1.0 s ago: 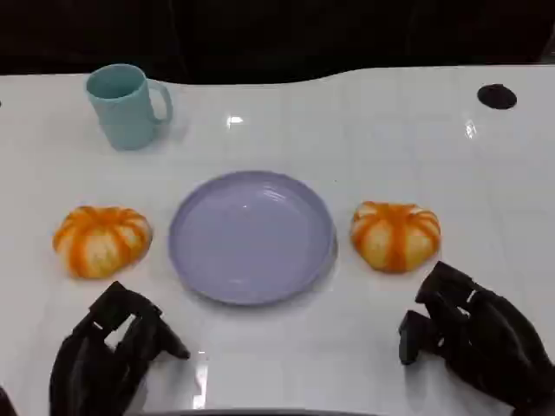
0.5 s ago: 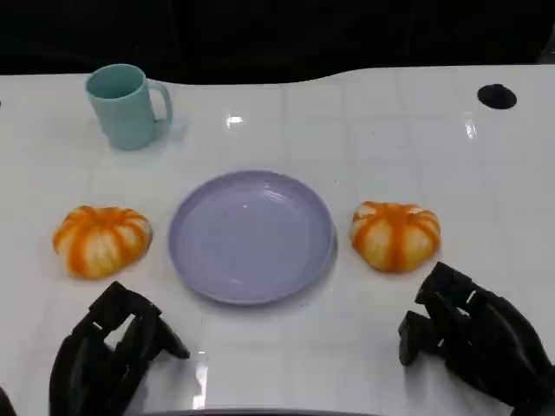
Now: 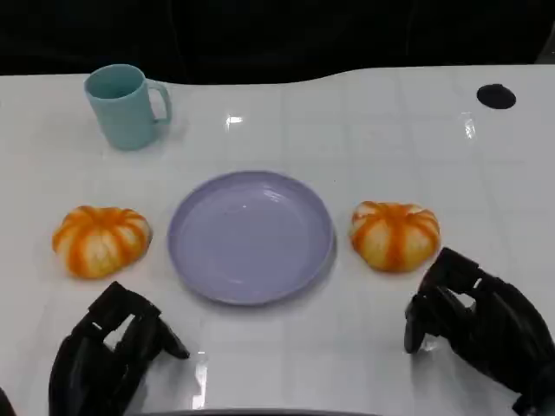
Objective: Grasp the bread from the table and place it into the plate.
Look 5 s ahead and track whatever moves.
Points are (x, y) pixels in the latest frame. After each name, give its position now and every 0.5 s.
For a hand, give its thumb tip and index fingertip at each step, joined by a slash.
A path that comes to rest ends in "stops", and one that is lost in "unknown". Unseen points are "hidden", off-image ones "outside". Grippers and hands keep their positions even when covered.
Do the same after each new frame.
orange striped bread: (395, 236) (395, 236) (395, 236) (395, 236) (395, 236) (395, 236) (392, 237) (389, 239) (392, 238) (378, 208) (318, 192)
hand on the left: (187, 356)/(159, 314) (187, 356)/(159, 314) (189, 355)/(160, 313) (190, 355)/(161, 313) (192, 355)/(163, 313) (193, 355)/(164, 313) (194, 356)/(164, 313) (194, 360)/(165, 317) stops
hand on the right: (410, 351)/(420, 296) (430, 289)/(403, 237) (443, 299)/(414, 215) (436, 302)/(401, 208) (421, 290)/(383, 203) (407, 280)/(371, 201) (397, 278)/(365, 209) (391, 275)/(364, 219) (392, 271)/(372, 223) (373, 242)/(364, 190) (318, 230)/(302, 176)

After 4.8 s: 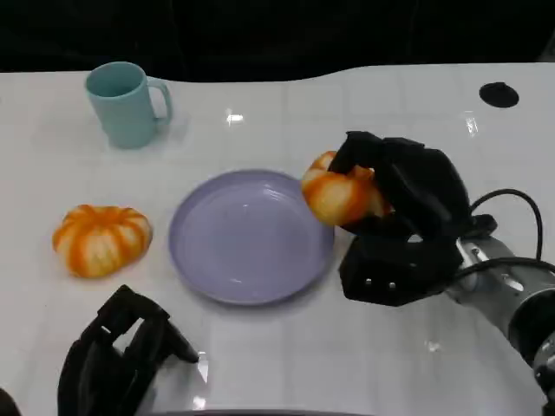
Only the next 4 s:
orange striped bread: (345, 188) (278, 198) (267, 206) (262, 215) (259, 224) (257, 234) stops
hand on the right: (341, 225)/(330, 172) (284, 237)/(259, 183) (275, 240)/(246, 189) (268, 243)/(239, 182) (261, 245)/(233, 171) (254, 248)/(226, 160) (300, 258)/(270, 191) (350, 281)/(328, 232) (405, 341)/(421, 297)

